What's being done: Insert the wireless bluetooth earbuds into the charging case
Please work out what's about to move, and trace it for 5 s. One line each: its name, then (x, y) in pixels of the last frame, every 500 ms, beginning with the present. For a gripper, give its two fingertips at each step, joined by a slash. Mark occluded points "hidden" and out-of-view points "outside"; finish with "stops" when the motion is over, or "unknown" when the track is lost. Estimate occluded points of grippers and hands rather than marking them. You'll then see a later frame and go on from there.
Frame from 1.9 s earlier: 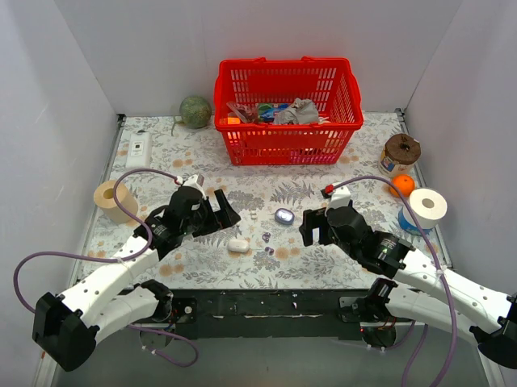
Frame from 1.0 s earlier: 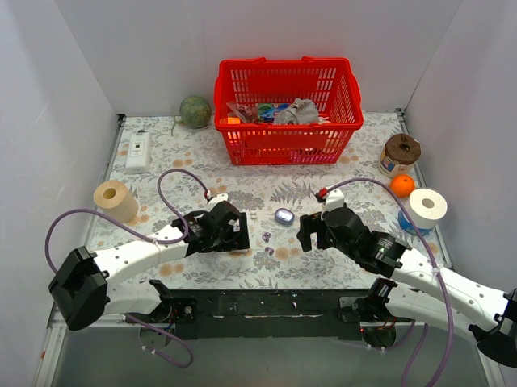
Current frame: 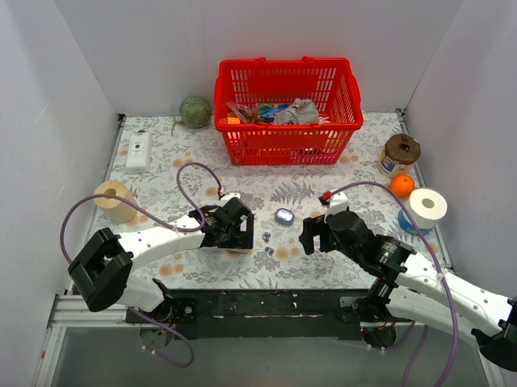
white charging case: (238, 245) hidden hidden hidden hidden hidden hidden (256, 231) (253, 229) (255, 231) (257, 231)
robot's left gripper: (218, 243)/(247, 244) (219, 245)/(249, 247) (221, 245)/(250, 249) (222, 245)/(248, 247) (223, 244)/(250, 246) (228, 244)/(249, 245) (225, 242)/(246, 244) (249, 227)/(264, 241) (250, 217)/(263, 239) (253, 218)/(264, 241) (256, 221)/(267, 244)
robot's right gripper: (300, 237)/(324, 228) (301, 237)/(325, 229) (301, 238)/(325, 230) (303, 239)/(326, 231) (304, 241)/(328, 233) (304, 241)/(328, 234) (302, 239)/(325, 231) (292, 222)/(315, 213) (273, 226)/(292, 214) (258, 228)/(277, 216) (253, 232)/(272, 219)

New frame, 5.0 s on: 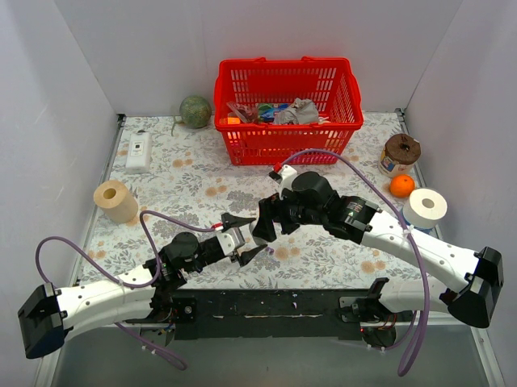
white charging case: (257, 231) (258, 235) (257, 232) (257, 232) (257, 232) (257, 232) (256, 231) (256, 230) (264, 222) (277, 214) (286, 208)
robot's left gripper: (256, 221)/(267, 244) (257, 222)/(268, 245) (254, 220)/(265, 243) (253, 219)/(265, 242) (253, 220)/(265, 243) (253, 219)/(265, 242) (253, 219)/(265, 242) (252, 218)/(265, 241) (245, 206)/(267, 233) (239, 200)/(264, 220) (248, 208)/(269, 231)
robot's right gripper: (253, 232)/(272, 219) (255, 229)/(275, 218) (262, 225)/(282, 215) (261, 225)/(280, 215) (258, 225)/(277, 215) (259, 225)/(277, 215) (259, 225)/(268, 220) (262, 222)/(262, 222) (265, 210)/(265, 210) (280, 202)/(280, 202) (297, 194)/(297, 194)

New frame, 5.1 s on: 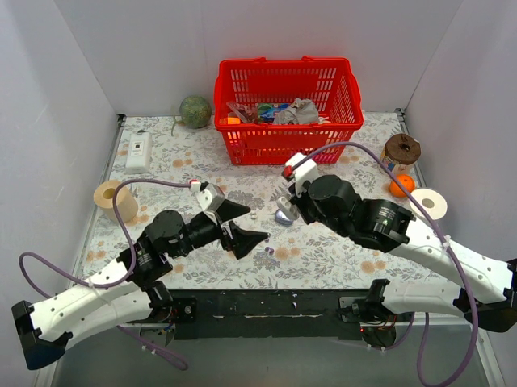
white charging case: (288, 206) (272, 221) (261, 234) (258, 239) (252, 238) (253, 238) (250, 235) (246, 221) (228, 213) (223, 214) (222, 214)
robot's left gripper: (249, 209)/(267, 233) (251, 220)/(258, 246) (254, 214)/(260, 244) (256, 221)/(259, 249) (258, 226)/(259, 248) (259, 237)/(259, 246) (259, 235)/(260, 244) (250, 223)/(253, 231) (232, 214)/(236, 221) (227, 215)/(232, 221) (226, 215)/(231, 221)
robot's right gripper: (294, 198)/(294, 198) (278, 212)/(278, 212) (264, 223)/(264, 223) (260, 227)/(260, 227) (255, 227)/(255, 227) (255, 226)/(255, 226) (252, 230)/(259, 217) (290, 190)/(309, 179) (275, 226)/(286, 219) (255, 209)/(264, 205) (256, 214)/(265, 211)

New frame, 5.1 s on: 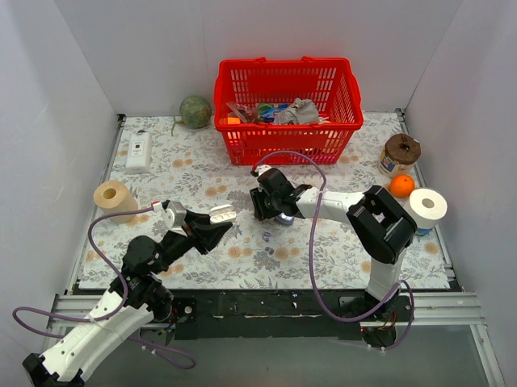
robot's right gripper: (256, 215)/(265, 211) (254, 213)/(263, 209) (251, 211)/(258, 208) (253, 210)/(253, 210) (259, 211)/(263, 209) (260, 216)/(268, 213) (260, 218)/(269, 215) (259, 217)/(264, 216) (257, 216)/(258, 215) (254, 217)/(254, 217) (255, 215)/(260, 209)

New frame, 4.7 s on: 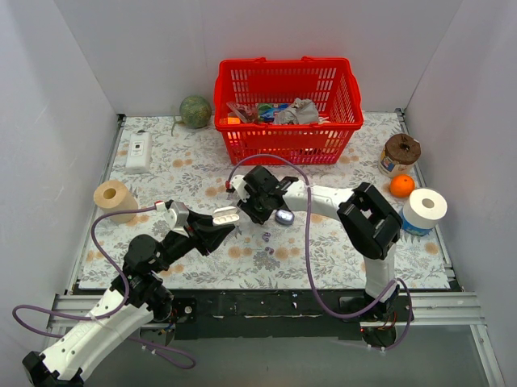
white charging case: (225, 216) (224, 216) (224, 216) (224, 216) (223, 216) (223, 216) (225, 216) (249, 227) (259, 236) (259, 240) (257, 240)
white earbud A: hidden (254, 216) (254, 216) (254, 216) hidden (252, 216) (273, 211) (287, 220) (288, 244) (271, 249) (265, 245)
robot's left gripper: (229, 218)/(234, 224) (227, 217)/(232, 224) (227, 217)/(232, 224) (227, 217)/(232, 224) (227, 217)/(232, 223) (227, 217)/(232, 224) (228, 217)/(232, 224) (255, 231)/(255, 240) (263, 240)/(260, 249) (262, 244)/(259, 253) (261, 245)/(258, 253)
robot's right gripper: (254, 221)/(257, 216) (258, 205)/(265, 202) (255, 213)/(264, 212) (255, 214)/(264, 213) (250, 214)/(259, 212) (252, 213)/(252, 213) (271, 204)/(271, 204) (294, 224)/(294, 224) (290, 246)/(290, 246) (273, 248)/(273, 248) (267, 241)/(267, 241)

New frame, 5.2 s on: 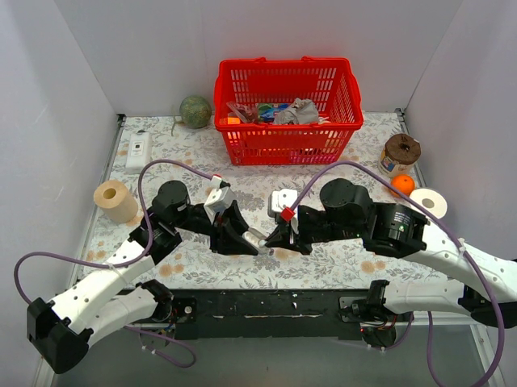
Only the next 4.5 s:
white charging case: (256, 240) (255, 240) (254, 238) (254, 235) (246, 235) (233, 235) stops
white earbud A: (263, 244) (261, 243) (260, 241) (260, 240) (252, 239) (240, 239) stops
robot's left gripper: (260, 244)/(258, 253) (260, 244)/(258, 252) (260, 240)/(258, 249) (259, 237)/(258, 245) (244, 236)/(245, 245) (237, 236)/(239, 245) stops
robot's right gripper: (265, 242)/(265, 242) (263, 242)/(263, 242) (261, 240)/(261, 240) (260, 244)/(266, 222) (279, 211)/(294, 200) (245, 226)/(257, 219) (238, 217)/(240, 216) (243, 228)/(243, 228) (240, 226)/(240, 226) (239, 217)/(239, 217)

